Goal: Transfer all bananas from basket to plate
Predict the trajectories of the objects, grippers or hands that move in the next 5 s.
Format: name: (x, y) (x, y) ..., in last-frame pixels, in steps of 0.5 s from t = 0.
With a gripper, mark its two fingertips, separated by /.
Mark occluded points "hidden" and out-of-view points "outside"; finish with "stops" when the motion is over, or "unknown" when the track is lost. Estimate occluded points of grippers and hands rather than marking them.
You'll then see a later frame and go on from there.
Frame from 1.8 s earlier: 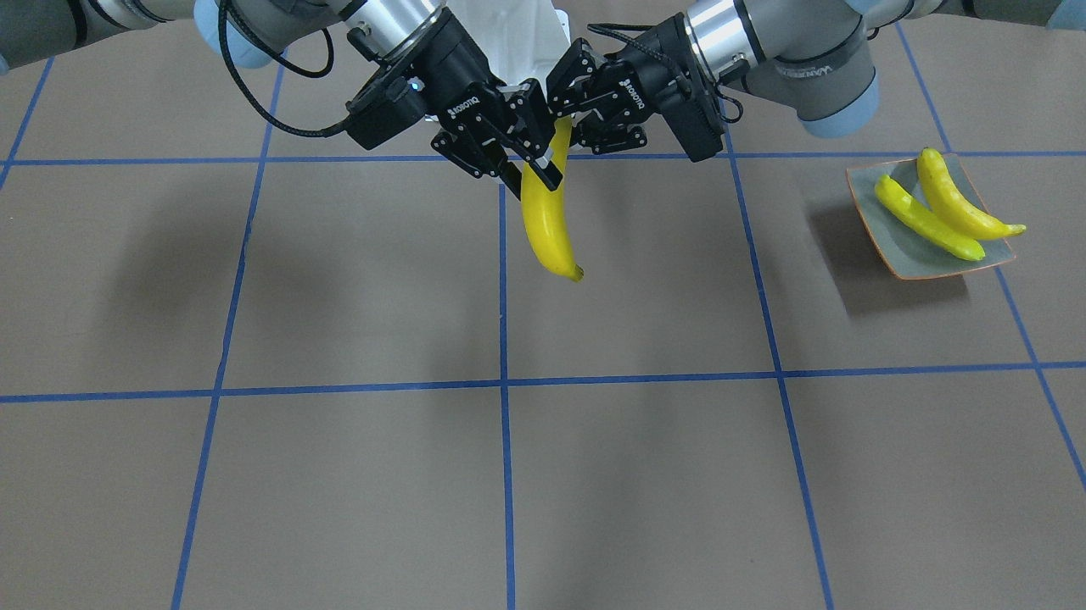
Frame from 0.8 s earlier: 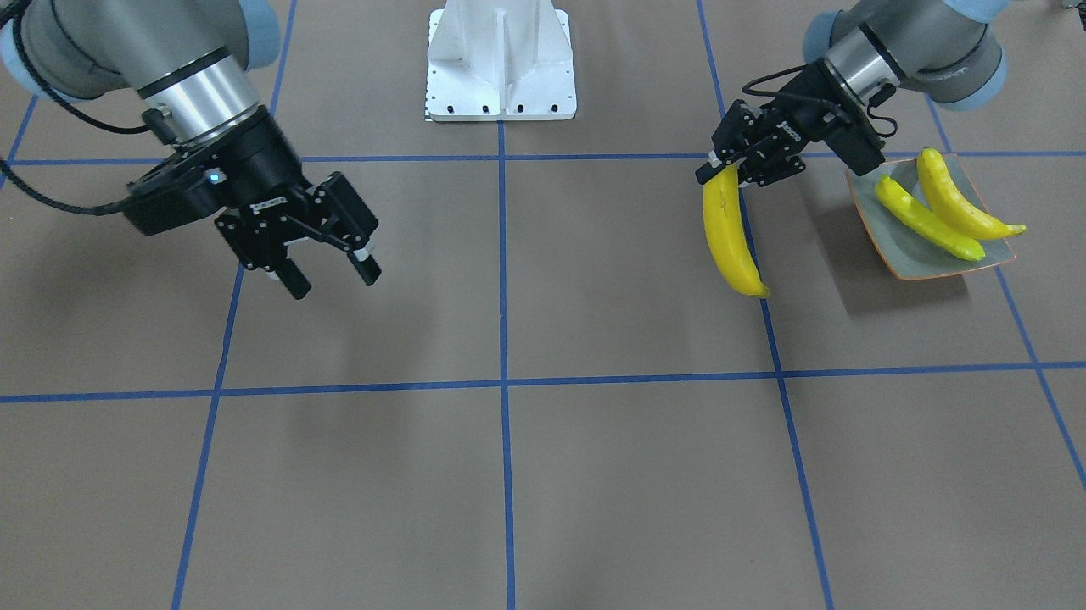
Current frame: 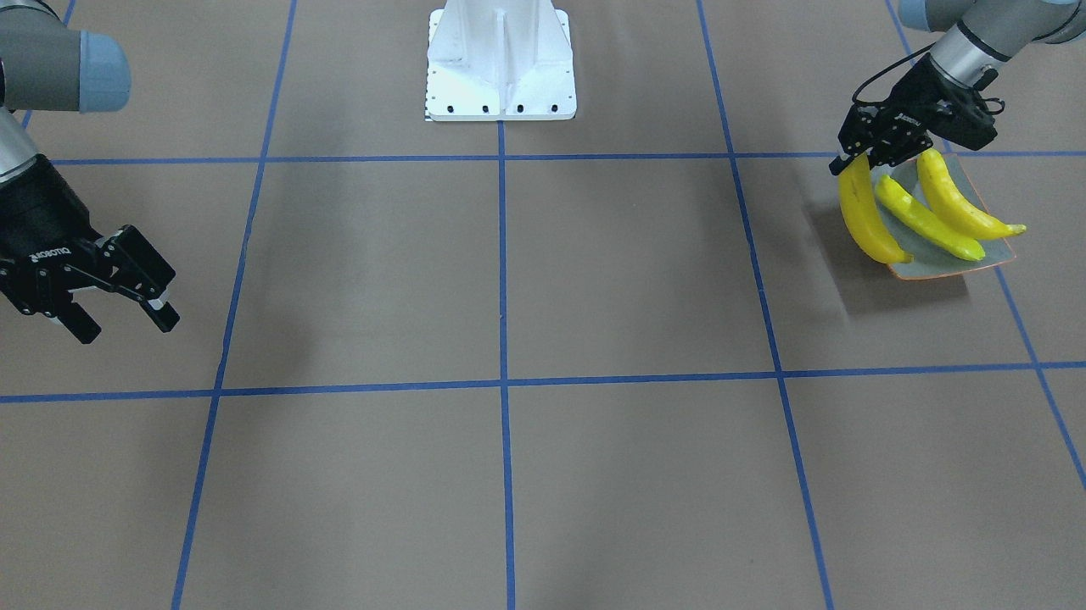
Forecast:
yellow banana: (867, 213) (923, 227) (939, 228) (932, 220) (926, 213) stops
robot's left gripper: (851, 179)/(834, 173) (908, 194)/(889, 190) (930, 201)/(908, 198) (941, 196)/(887, 186) (927, 187)/(876, 170) (920, 192)/(868, 173) (916, 195)/(864, 174) (915, 196)/(863, 175) (914, 197)/(861, 176) stops
robot's right gripper: (171, 328)/(99, 339) (161, 328)/(89, 339) (158, 328)/(86, 338) (152, 329)/(80, 339) (70, 326)/outside outside outside outside outside outside outside

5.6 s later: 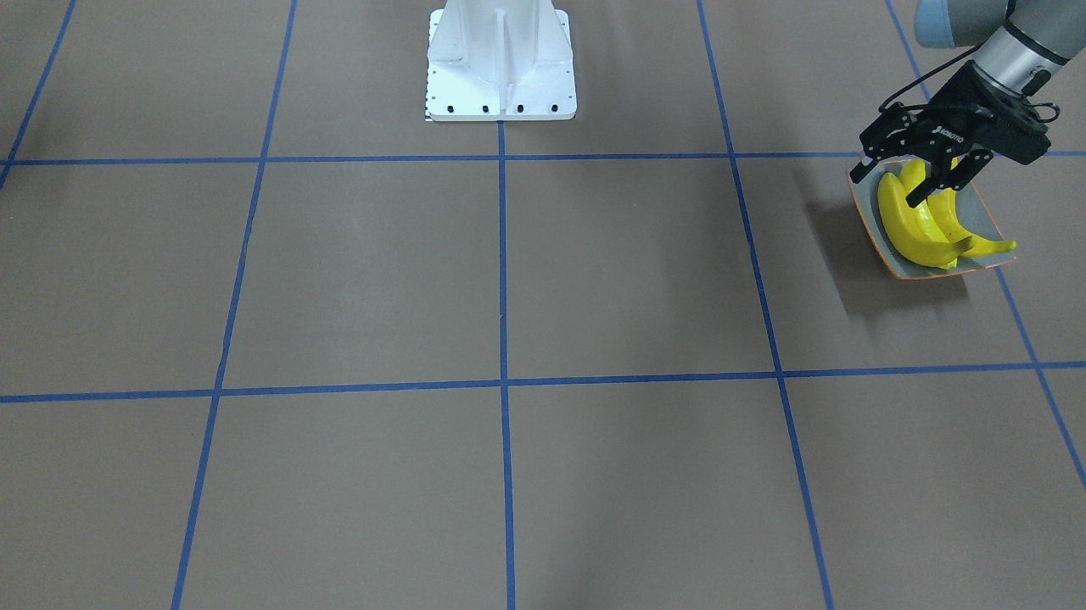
yellow banana: hidden hidden hidden hidden (146, 382) (294, 312) (428, 244) (512, 200) (526, 187) (574, 190) (657, 208)
robot's left gripper: (907, 205)/(855, 183) (901, 212)/(849, 190) (838, 232)/(790, 209) (753, 232)/(705, 200) (662, 213)/(612, 171) (616, 188)/(566, 140) (578, 159)/(530, 106) (571, 151)/(523, 97) (553, 139)/(525, 103) (553, 135)/(534, 112) (634, 167)/(615, 150)
robot's right gripper: outside outside outside outside (164, 371)/(139, 369) (380, 289)/(356, 290) (509, 210)/(485, 215) (539, 174)/(515, 182) (552, 154)/(528, 163) (562, 140)/(517, 163) (454, 219)/(393, 239)

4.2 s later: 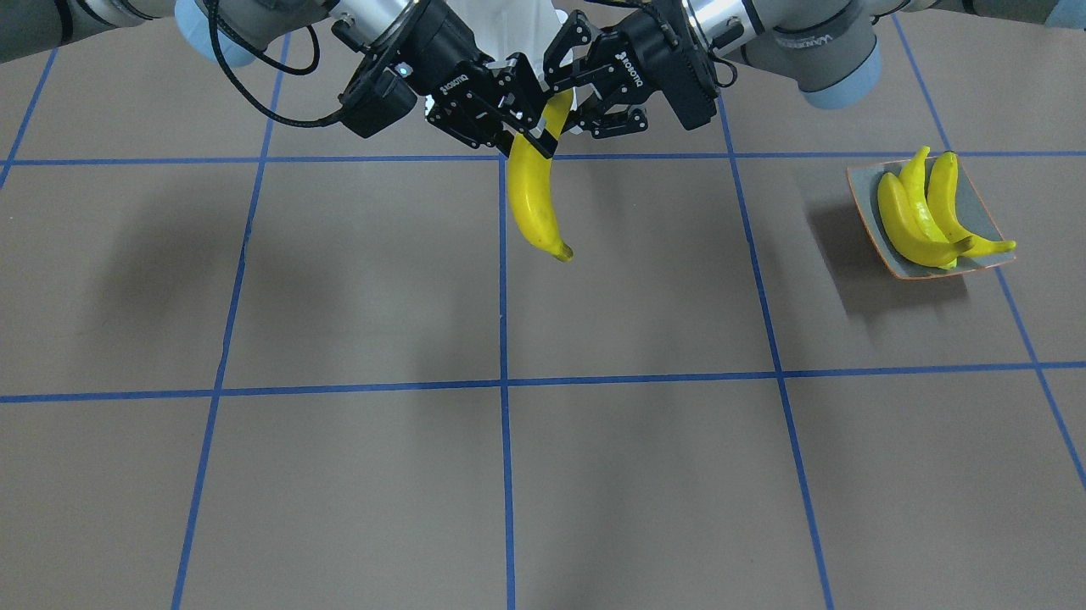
yellow banana: (533, 181) (615, 199) (700, 215) (817, 218) (886, 214) (937, 208) (947, 207) stops
robot's left gripper: (548, 132)/(529, 108) (580, 149)/(561, 128) (698, 179)/(680, 164) (809, 185)/(790, 174) (913, 185)/(890, 177) (941, 195)/(910, 186) (957, 196)/(897, 178) (1010, 188)/(949, 168) outside outside outside
robot's right gripper: (555, 153)/(529, 163) (532, 154)/(475, 184) (367, 277)/(299, 287) (169, 326)/(89, 333) (49, 333)/outside (36, 334)/outside (33, 334)/outside outside outside outside outside

